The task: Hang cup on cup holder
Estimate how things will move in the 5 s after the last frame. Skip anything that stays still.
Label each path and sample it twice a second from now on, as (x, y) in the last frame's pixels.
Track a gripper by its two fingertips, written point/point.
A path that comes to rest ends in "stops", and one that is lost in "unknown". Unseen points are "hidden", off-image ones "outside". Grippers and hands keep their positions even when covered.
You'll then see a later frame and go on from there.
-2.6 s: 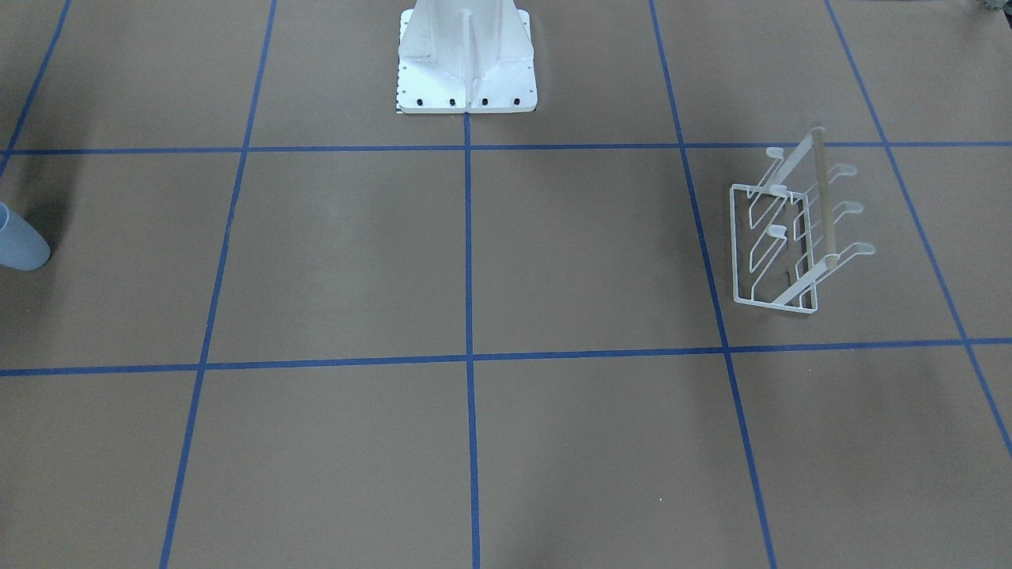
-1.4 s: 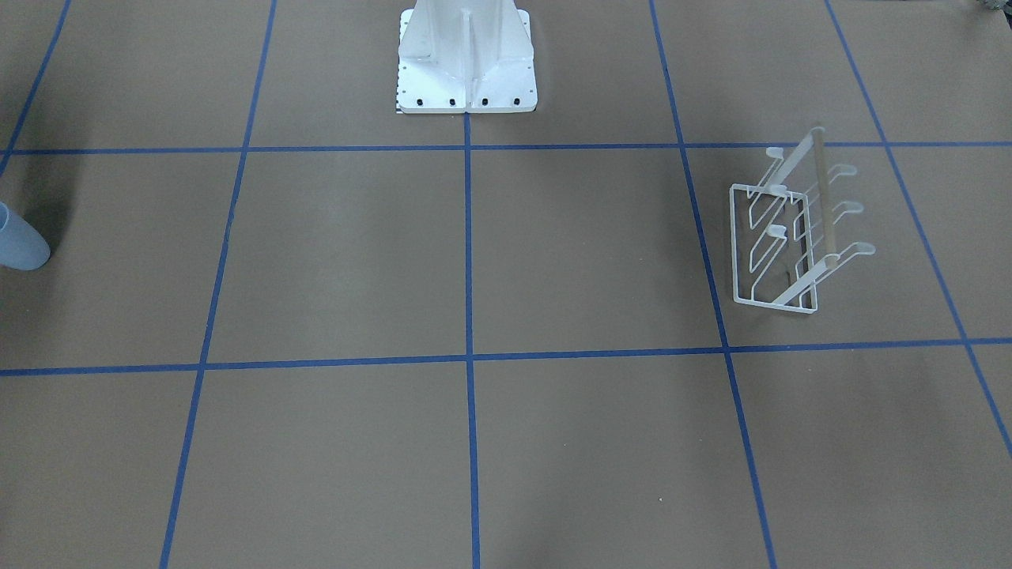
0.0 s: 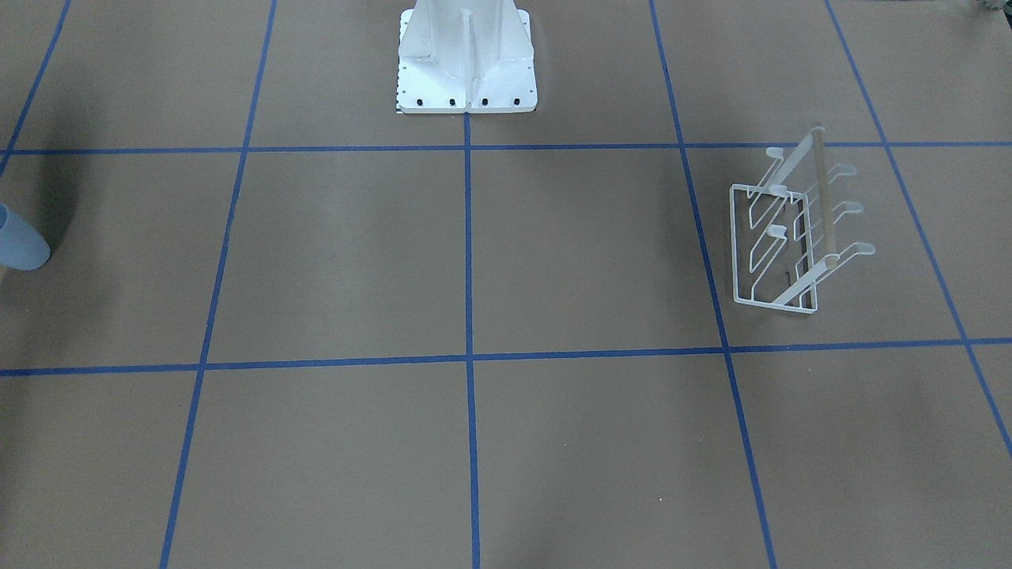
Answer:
light blue cup: (14, 239) (14, 239) (14, 239) (14, 239) (19, 234) (23, 229) (29, 223) (41, 215) (66, 200) (92, 186) (172, 114)
robot's left gripper: outside outside outside outside outside outside outside outside outside outside/(986, 235) (808, 191)/(803, 159)
robot's right gripper: outside outside outside outside outside outside outside (9, 221)/(6, 222) (37, 216)/(35, 218) (82, 182)/(80, 184) (154, 109)/(153, 112)

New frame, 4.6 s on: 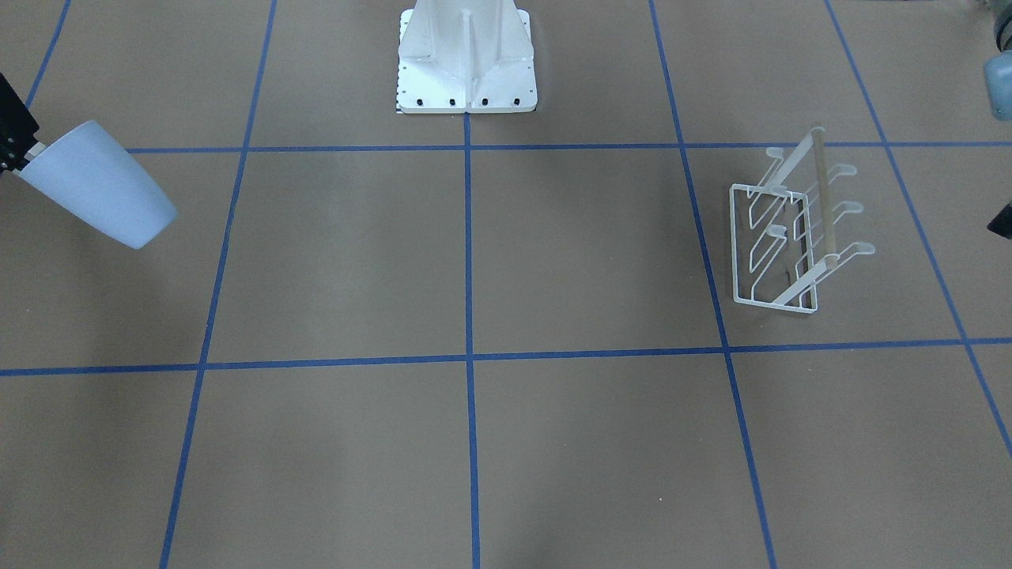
light blue cup: (96, 183) (189, 98) (272, 22) hidden hidden hidden hidden hidden hidden hidden hidden
robot's left gripper: (976, 252)/(956, 226) (773, 172)/(767, 137) (636, 76)/(625, 17) outside outside outside outside outside outside outside outside
robot's right gripper: (93, 170)/(91, 172) (169, 94)/(169, 97) (258, 25)/(258, 29) outside outside outside outside outside outside outside outside

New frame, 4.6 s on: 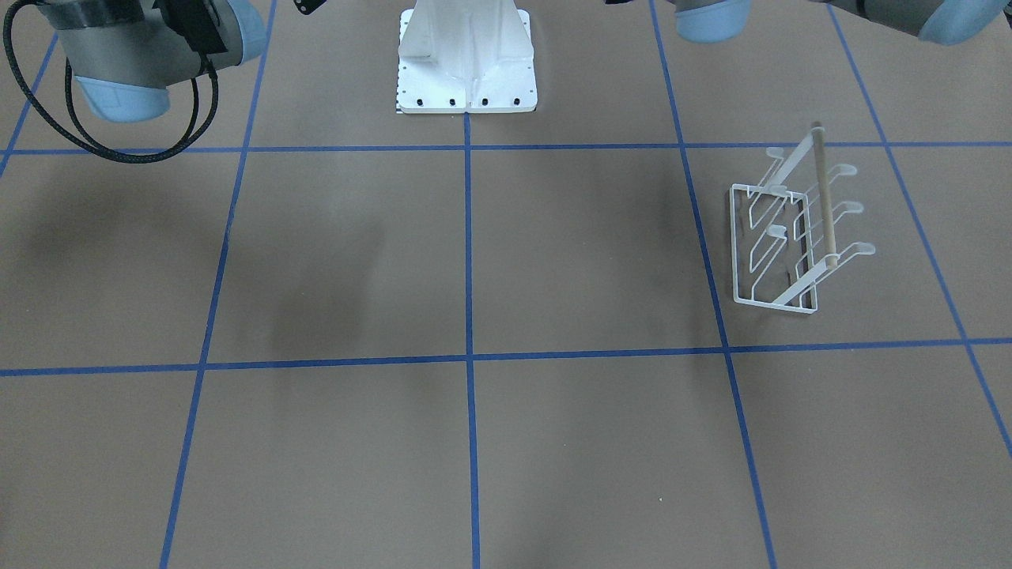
light blue cup: hidden hidden hidden hidden (455, 39) (492, 75) (546, 129) (600, 182) (650, 200) (704, 212) (763, 214)
robot's left gripper: outside outside outside outside (493, 34)/outside (537, 87)/(506, 48) (588, 131)/(547, 105) (643, 171)/(597, 154) (706, 193)/(656, 182) (773, 205)/(718, 198) (838, 202)/(781, 197)
robot's right gripper: outside outside outside/(368, 3) outside/(314, 58) (160, 161)/(153, 222) (49, 266)/(9, 303) outside outside outside outside outside

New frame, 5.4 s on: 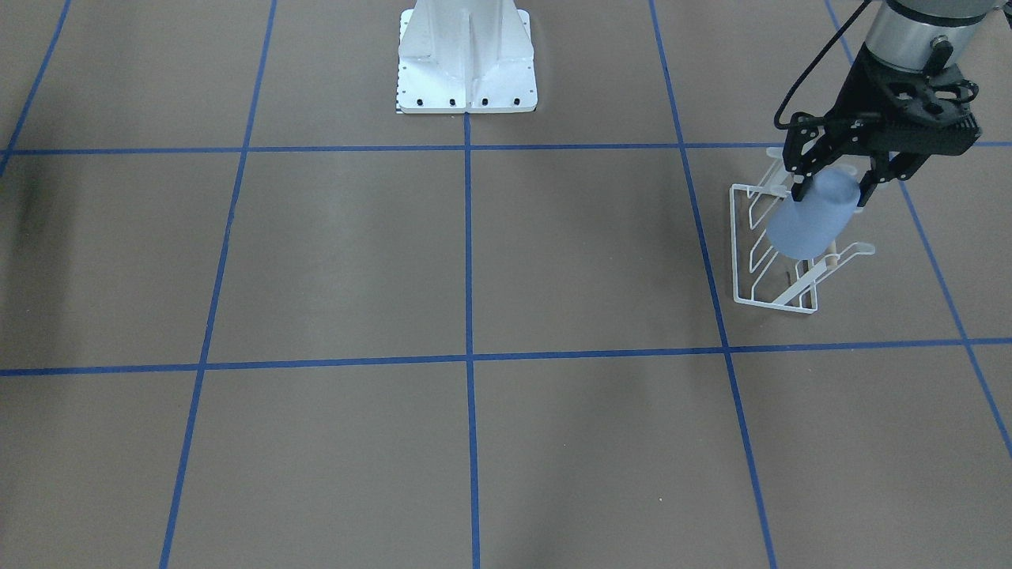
light blue cup: (811, 215) (807, 215) (802, 219) (795, 223) (786, 226) (782, 227) (776, 235) (769, 243) (763, 249) stops
robot's left gripper: (852, 203)/(797, 198) (848, 203)/(795, 198) (843, 208)/(791, 203) (834, 210)/(783, 206) (823, 216)/(774, 211) (818, 220)/(769, 215) (818, 224)/(770, 220) (822, 226)/(774, 223) (837, 225)/(770, 218) (838, 224)/(770, 215) (940, 237)/(864, 232)

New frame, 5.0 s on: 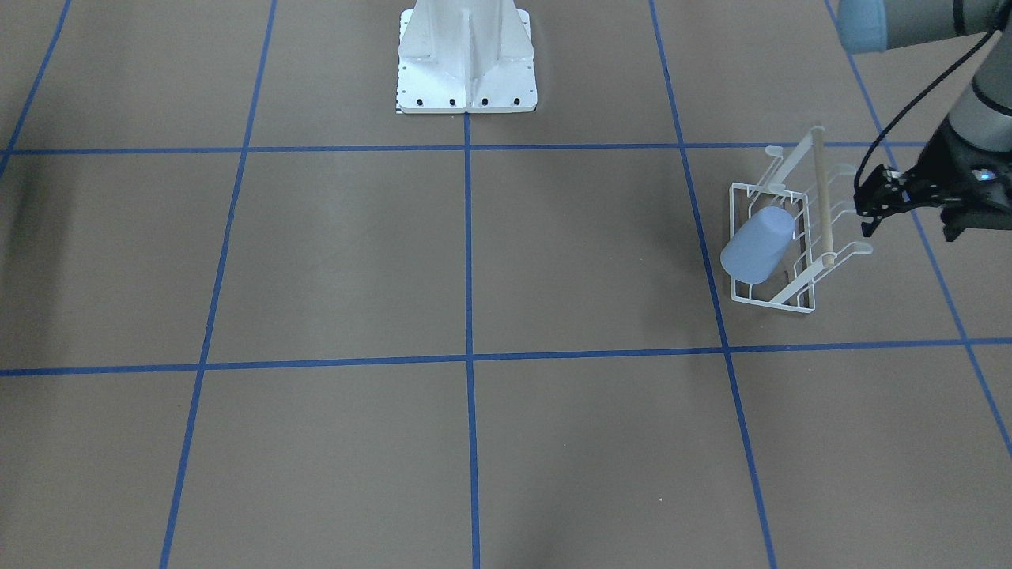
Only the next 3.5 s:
robot's left gripper: (940, 237)/(864, 232) outside outside outside outside outside stops

